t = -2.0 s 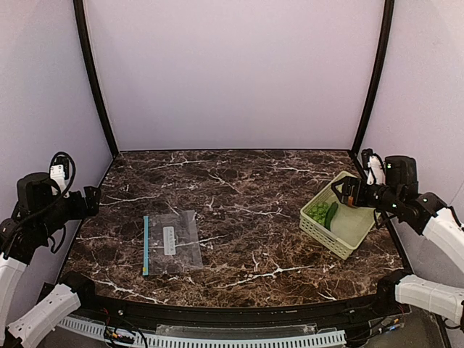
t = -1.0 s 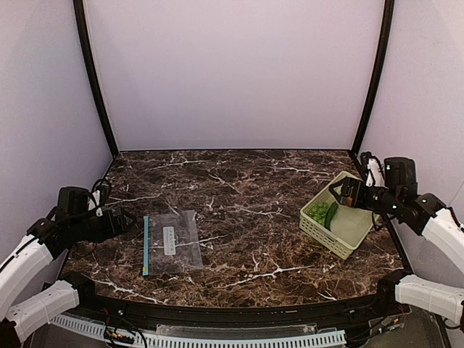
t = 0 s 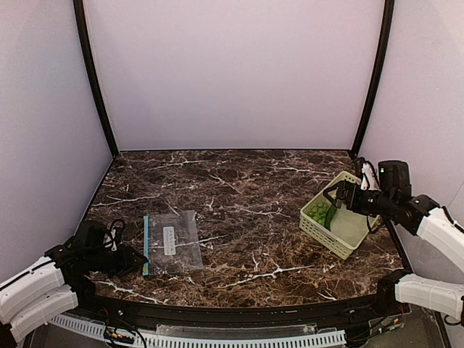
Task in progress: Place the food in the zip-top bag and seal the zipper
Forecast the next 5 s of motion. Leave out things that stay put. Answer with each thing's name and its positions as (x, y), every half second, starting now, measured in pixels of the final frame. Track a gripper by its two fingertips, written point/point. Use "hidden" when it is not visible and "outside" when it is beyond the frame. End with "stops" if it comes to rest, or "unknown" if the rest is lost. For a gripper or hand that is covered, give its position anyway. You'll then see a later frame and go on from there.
clear zip-top bag with blue zipper: (171, 243) (173, 243) (175, 243) (178, 243) (179, 244) (179, 244) (179, 244) (182, 243) (189, 240) (193, 239) (197, 238)
left gripper: (147, 260)/(144, 264) (151, 262)/(148, 266) (150, 266)/(149, 269) (158, 263)/(155, 274) (163, 254)/(158, 264) (162, 247)/(159, 250) (159, 246)/(157, 249) (161, 248)/(159, 251) (167, 250)/(165, 253) (173, 251)/(170, 254) (178, 252)/(176, 254)
right gripper: (323, 192)/(329, 200) (322, 193)/(329, 201) (321, 194)/(328, 202) (310, 200)/(318, 207) (285, 216)/(294, 224) (254, 235)/(265, 244) (229, 241)/(239, 250) (224, 241)/(235, 250) stops

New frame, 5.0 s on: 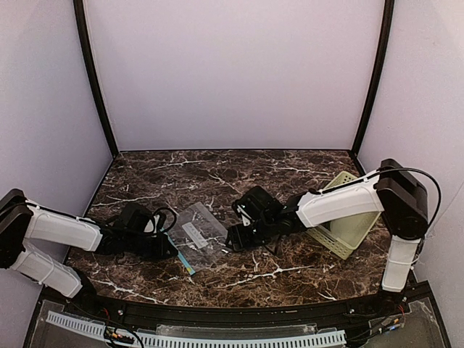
clear zip-top bag with blue zipper: (197, 238) (195, 236) (191, 233) (191, 232) (203, 222) (234, 229) (232, 217) (238, 208) (236, 211) (236, 213) (234, 215)
left gripper: (178, 252)/(176, 254) (178, 252)/(176, 254) (178, 252)/(176, 254) (177, 253)/(175, 256) (173, 240)/(171, 243) (177, 232)/(175, 234) (196, 206)/(189, 221) (212, 194)/(210, 199) (220, 215)/(219, 219) (219, 224)/(217, 227) (215, 221)/(214, 224)
right gripper: (225, 244)/(232, 249) (222, 244)/(228, 249) (216, 241)/(220, 247) (218, 242)/(221, 247) (227, 232)/(230, 237) (236, 216)/(238, 219) (236, 192)/(236, 195) (236, 180)/(237, 183) (236, 187)/(236, 189) (234, 189)/(235, 192) (233, 191)/(238, 196)

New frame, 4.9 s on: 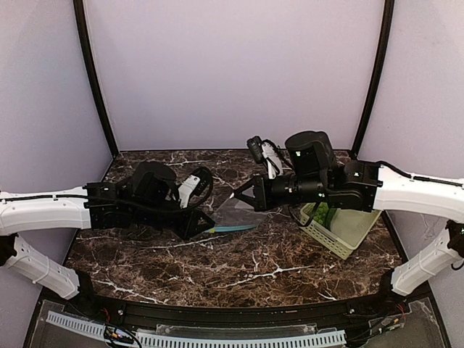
clear zip-top bag with blue zipper: (236, 215) (223, 219) (220, 209) (215, 213) (207, 228) (205, 232) (211, 231) (218, 243) (218, 247) (216, 250) (212, 251)
left gripper: (215, 223)/(214, 225) (214, 216)/(213, 219) (212, 211)/(212, 214) (211, 208)/(211, 211) (211, 207)/(210, 210) (208, 200)/(207, 204) (197, 187)/(203, 198) (204, 186)/(212, 204) (214, 204)/(217, 213) (220, 212)/(219, 216) (219, 215)/(218, 218)
right gripper: (233, 192)/(234, 195) (233, 188)/(252, 202) (217, 224)/(241, 239) (211, 233)/(233, 249) (213, 224)/(229, 241) (214, 216)/(226, 233) (219, 212)/(225, 221) (224, 222)/(225, 226) (224, 227)/(225, 230) (226, 225)/(226, 230) (235, 202)/(232, 216)

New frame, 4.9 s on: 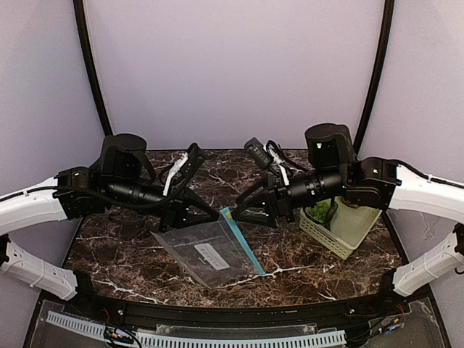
clear zip-top bag with blue zipper: (212, 251) (211, 251) (211, 251) (213, 252) (217, 251) (218, 247) (218, 245) (218, 243) (215, 240) (212, 233) (208, 231)
left gripper: (219, 215)/(218, 218) (220, 216)/(219, 219) (220, 216)/(219, 219) (219, 216)/(219, 219) (218, 212)/(217, 215) (217, 207)/(216, 210) (216, 204)/(215, 207) (213, 201)/(213, 204) (209, 198)/(209, 201) (203, 194)/(202, 197) (199, 192)/(198, 195)
right gripper: (236, 201)/(232, 216) (230, 207)/(229, 219) (226, 215)/(226, 222) (224, 218)/(225, 222) (223, 217)/(225, 220) (224, 217)/(225, 221) (224, 218)/(226, 222) (225, 219)/(227, 223) (226, 220)/(227, 224) stops

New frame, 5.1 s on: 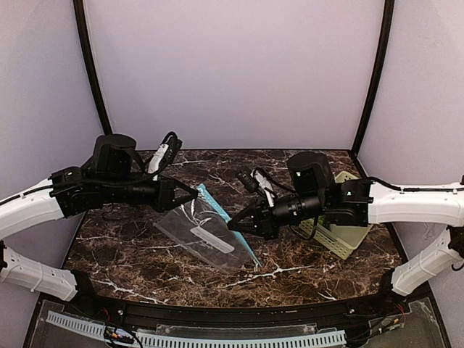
clear zip-top bag with blue zipper: (208, 231) (206, 228) (205, 226) (205, 227) (205, 227) (196, 229) (194, 240) (190, 249) (190, 253) stops
left gripper: (199, 192)/(198, 195) (193, 190)/(193, 193) (189, 187)/(188, 190) (186, 187)/(185, 190) (184, 186)/(183, 189) (187, 188)/(187, 191) (193, 204)/(192, 207) (194, 216)/(194, 219) (194, 221)/(194, 224) stops
right gripper: (228, 224)/(228, 228) (231, 232)/(232, 236) (236, 240)/(237, 244) (241, 241)/(242, 245) (245, 244)/(246, 247) (249, 249)/(252, 253) (248, 244)/(254, 249) (240, 244)/(244, 249) (229, 247)/(234, 252) (222, 250)/(226, 255) (221, 251)/(225, 256)

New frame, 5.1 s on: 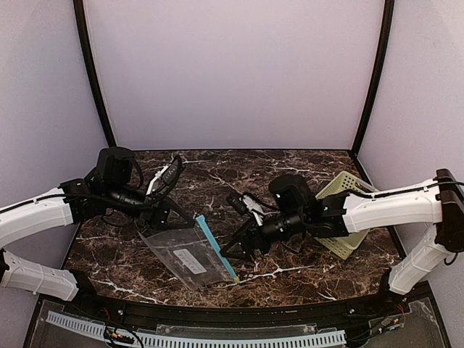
right gripper: (220, 252)/(224, 256) (224, 241)/(228, 246) (223, 243)/(226, 248) (221, 245)/(225, 250) (220, 246)/(223, 251) (219, 248)/(223, 254) (219, 248)/(223, 253) (220, 246)/(223, 251) (220, 248)/(223, 253) (218, 249)/(221, 254) (217, 249)/(220, 256)

